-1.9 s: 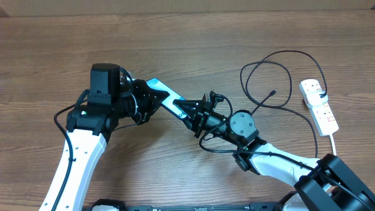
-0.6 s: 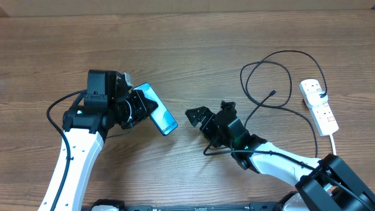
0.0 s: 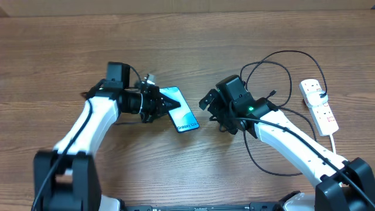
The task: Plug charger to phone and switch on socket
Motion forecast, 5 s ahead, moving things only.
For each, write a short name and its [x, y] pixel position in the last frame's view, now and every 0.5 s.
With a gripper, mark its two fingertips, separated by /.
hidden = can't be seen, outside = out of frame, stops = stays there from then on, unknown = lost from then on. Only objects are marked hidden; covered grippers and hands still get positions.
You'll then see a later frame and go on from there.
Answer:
Galaxy smartphone: [179, 109] [183, 111] [184, 112] [184, 112] [184, 112] [184, 111] [184, 109] [179, 86] [177, 81] [173, 80] [162, 76]
black charger cable: [281, 107] [281, 107] [281, 107] [281, 107] [281, 107] [280, 107] [279, 108] [277, 110] [271, 115] stops
robot's left gripper: [178, 107]/[178, 107] [184, 110]/[184, 109] [184, 109]/[184, 109] [184, 109]/[184, 109] [184, 109]/[184, 109] [184, 109]/[184, 109] [184, 106]/[184, 106] [179, 82]/[179, 82] [178, 79]/[178, 79] [172, 77]/[172, 77] [163, 73]/[163, 73]
robot's right gripper: [203, 104]/[224, 120] [204, 102]/[225, 118] [239, 90]/[255, 106] [261, 84]/[274, 95] [263, 90]/[275, 99] [266, 94]/[270, 96] [260, 97]/[260, 97] [247, 98]/[247, 98] [220, 127]/[220, 127] [232, 114]/[232, 114] [226, 104]/[243, 108]

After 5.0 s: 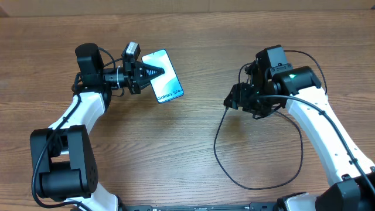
Galaxy smartphone: [162, 76] [162, 76] [162, 76] [162, 76] [162, 76] [167, 76] [172, 75] stops
black charger cable: [268, 114] [268, 114] [268, 115] [269, 116] [269, 117] [266, 117] [261, 115] [259, 113] stops
robot's left gripper: [163, 73]/[163, 73] [163, 73]/[163, 73] [163, 73]/[163, 73] [163, 73]/[163, 73] [163, 73]/[163, 73] [163, 69]/[163, 69] [173, 72]/[173, 72] stops
robot's right gripper: [226, 104]/[243, 108] [222, 104]/[238, 110] [223, 109]/[235, 114] [227, 109]/[229, 109] [222, 117]/[222, 117] [198, 127]/[198, 127] [188, 124]/[188, 124] [185, 116]/[185, 116] [183, 113]/[183, 113] stops

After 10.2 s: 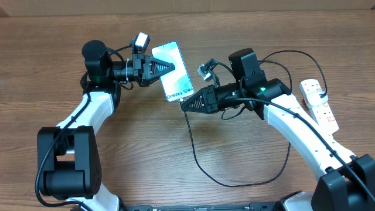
robot's right gripper: [184, 107]/[184, 107] [186, 105]/[186, 105] [185, 102]/[185, 101] [185, 107]/[190, 107] [184, 105]/[193, 107] [199, 90]/[206, 93] [205, 99]/[226, 100] [184, 108]/[207, 106] [183, 105]/[206, 104] [178, 106]/[204, 102] [182, 112]/[200, 108]

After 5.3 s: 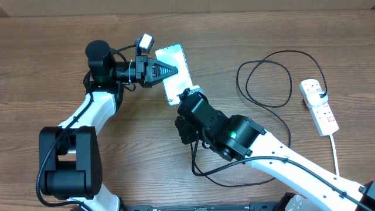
Galaxy smartphone: [175, 74] [174, 74] [173, 71] [173, 69] [173, 69] [177, 71] [185, 73] [204, 77] [209, 97] [192, 115] [191, 117]
black charger cable: [257, 111] [257, 111] [257, 110] [257, 110] [257, 110] [257, 110] [259, 111] [267, 113] [271, 117] [262, 121] [259, 122]
robot's left gripper: [176, 72]/[176, 72] [176, 72]/[176, 72] [175, 70]/[175, 70] [176, 67]/[176, 67] [177, 67]/[177, 67] [181, 69]/[181, 69] [186, 70]/[186, 70] [210, 73]/[210, 73] [208, 97]/[208, 97] [193, 113]/[193, 113] [190, 113]/[190, 113]
robot's right gripper: [180, 123]/[190, 119] [184, 116]/[189, 115] [183, 111]/[183, 111] [181, 109]/[181, 109] [180, 109]/[180, 109] [181, 114]/[184, 112] [175, 122]/[205, 108] [209, 137]/[242, 124] [219, 134]/[253, 129] [202, 122]/[234, 130] [198, 123]/[229, 133]

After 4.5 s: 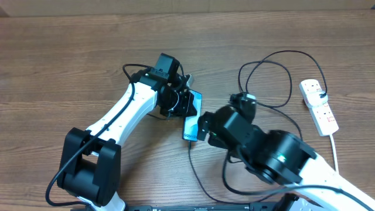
Galaxy smartphone: [192, 115] [191, 117] [184, 115] [175, 113] [169, 115] [169, 117] [168, 118] [168, 118] [168, 118] [168, 117] [169, 115]
black charger cable: [262, 121] [259, 122] [257, 121] [254, 120] stops
robot's left gripper: [193, 113]/[193, 113] [190, 113]/[190, 113] [192, 118]/[192, 118] [171, 110]/[171, 110] [170, 114]/[170, 114] [169, 115]/[170, 115] [166, 117]/[169, 116] [165, 118]/[171, 116] [164, 118]/[175, 114] [163, 118]/[175, 115] [164, 112]/[176, 111]
robot's right gripper: [202, 122]/[234, 130] [198, 123]/[229, 133] [204, 130]/[236, 140] [204, 130]/[236, 140] [202, 128]/[233, 138] stops

